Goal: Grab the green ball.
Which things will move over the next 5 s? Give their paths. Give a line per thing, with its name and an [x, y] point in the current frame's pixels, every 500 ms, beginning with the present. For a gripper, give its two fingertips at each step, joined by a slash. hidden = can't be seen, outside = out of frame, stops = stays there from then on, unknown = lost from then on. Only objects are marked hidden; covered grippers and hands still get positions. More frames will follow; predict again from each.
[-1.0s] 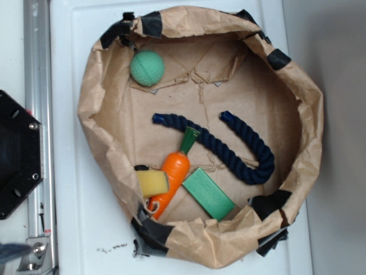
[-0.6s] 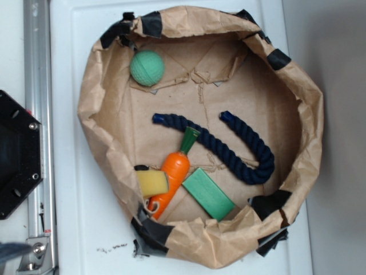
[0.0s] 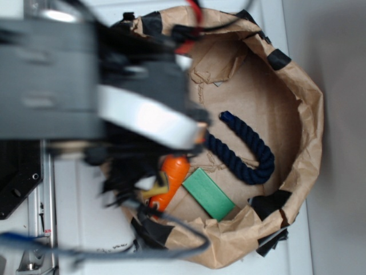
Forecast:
orange toy carrot: [173, 175] [173, 175] [172, 176] [175, 179] [180, 179] stops
yellow sponge: [148, 183] [147, 183] [144, 179] [147, 175] [150, 175] [150, 175] [150, 175] [150, 175] [150, 175] [151, 173] [154, 167]
robot's right gripper: [169, 89]/[147, 162] [209, 87]/[182, 133] [166, 77]/[136, 115] [160, 80]/[143, 104] [158, 72]/[147, 94] [158, 33]/[139, 85] [164, 37]/[149, 85] [171, 38]/[155, 84] [161, 36]/[150, 81] [153, 15]/[143, 72] [152, 16]/[144, 70]

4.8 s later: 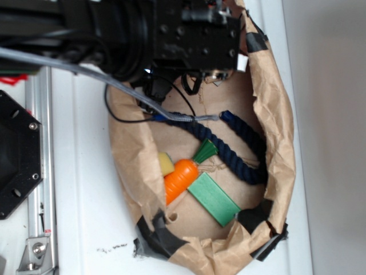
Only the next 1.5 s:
yellow sponge: [154, 168] [154, 166] [154, 161] [153, 156]
robot's right gripper: [152, 13]/[144, 67] [153, 18]/[144, 70] [152, 28]/[144, 65] [150, 38]/[146, 60]

